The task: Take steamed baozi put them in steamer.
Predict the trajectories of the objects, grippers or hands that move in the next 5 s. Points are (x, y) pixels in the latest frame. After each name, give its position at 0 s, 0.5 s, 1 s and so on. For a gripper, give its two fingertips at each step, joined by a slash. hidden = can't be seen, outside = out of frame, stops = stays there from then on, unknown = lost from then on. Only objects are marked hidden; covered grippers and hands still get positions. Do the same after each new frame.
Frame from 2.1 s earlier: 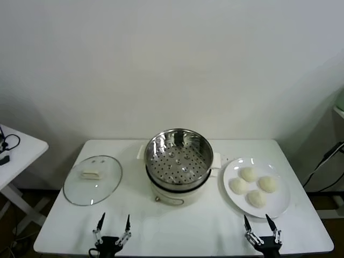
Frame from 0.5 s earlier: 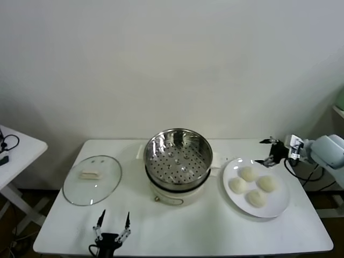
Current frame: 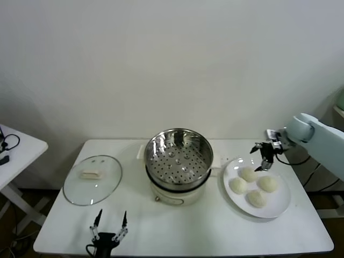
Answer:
white baozi: (248, 174) (248, 174) (248, 173) (244, 163) (235, 138) (197, 134) (188, 142) (180, 147) stops
robot's right gripper: (251, 156)/(255, 174) (251, 163)/(257, 180) (246, 166)/(251, 182) (245, 164)/(248, 175) (225, 129)/(231, 140) (189, 130)/(200, 140) (178, 140)/(189, 147) (174, 145)/(185, 150) (171, 141)/(187, 150) (203, 125)/(216, 140) (236, 147)/(241, 167)

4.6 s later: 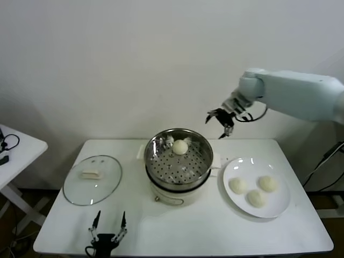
white baozi: (238, 185) (238, 185) (238, 185) (238, 185) (237, 184) (238, 171) (217, 147) (188, 143) (168, 152) (163, 157) (162, 157)
robot's right gripper: (212, 125)/(223, 143) (238, 153)/(243, 173) (239, 173)/(242, 191) (239, 176)/(241, 195) (238, 178)/(239, 191) (240, 167)/(243, 180) (217, 135)/(220, 149) (180, 136)/(183, 150) (166, 149)/(169, 162) (161, 148)/(165, 165) (183, 142)/(188, 161)

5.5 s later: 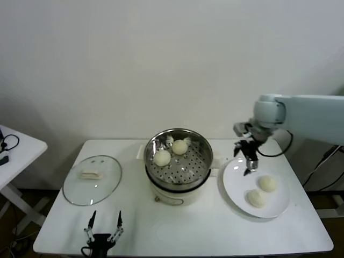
white baozi: (257, 198) (257, 198) (257, 198) (256, 197) (255, 193) (233, 170) (199, 150) (185, 168) (179, 174) stops
robot's right gripper: (237, 160)/(245, 179) (251, 177)/(258, 197) (252, 187)/(258, 207) (253, 190)/(258, 208) (251, 186)/(256, 201) (233, 150)/(243, 164) (191, 148)/(207, 158) (176, 169)/(192, 175) (168, 175)/(184, 180) (173, 157)/(193, 166) (222, 145)/(238, 161)

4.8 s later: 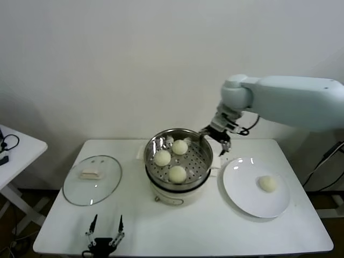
white baozi: (268, 184) (268, 184) (268, 184) (268, 184) (266, 180) (260, 162) (227, 141) (204, 147) (197, 154) (194, 158) (194, 159)
robot's left gripper: (96, 216)/(120, 216) (95, 217)/(119, 216) (96, 218)/(120, 218) (96, 220)/(120, 220) (96, 220)/(120, 219) (96, 218)/(120, 217) (96, 214)/(120, 214) (96, 213)/(120, 212) (94, 213)/(118, 212) (93, 212)/(117, 211) (94, 210)/(118, 209)
robot's right gripper: (200, 145)/(219, 159) (250, 154)/(262, 172) (266, 171)/(276, 190) (265, 174)/(273, 192) (264, 177)/(270, 190) (257, 159)/(263, 171) (224, 132)/(230, 146) (200, 143)/(205, 156) (195, 150)/(200, 163) (191, 150)/(197, 167) (194, 130)/(196, 150)

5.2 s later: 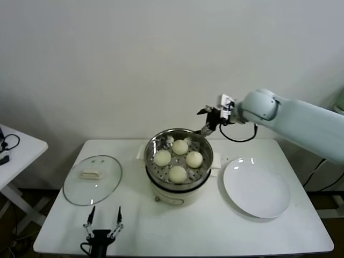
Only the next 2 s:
robot's left gripper: (94, 208)/(118, 208) (93, 205)/(117, 204) (89, 203)/(114, 202) (90, 202)/(115, 201) (90, 201)/(115, 199)
robot's right gripper: (196, 118)/(193, 137) (227, 110)/(213, 125) (250, 121)/(230, 132) (261, 177)/(240, 182) (266, 199)/(243, 200)

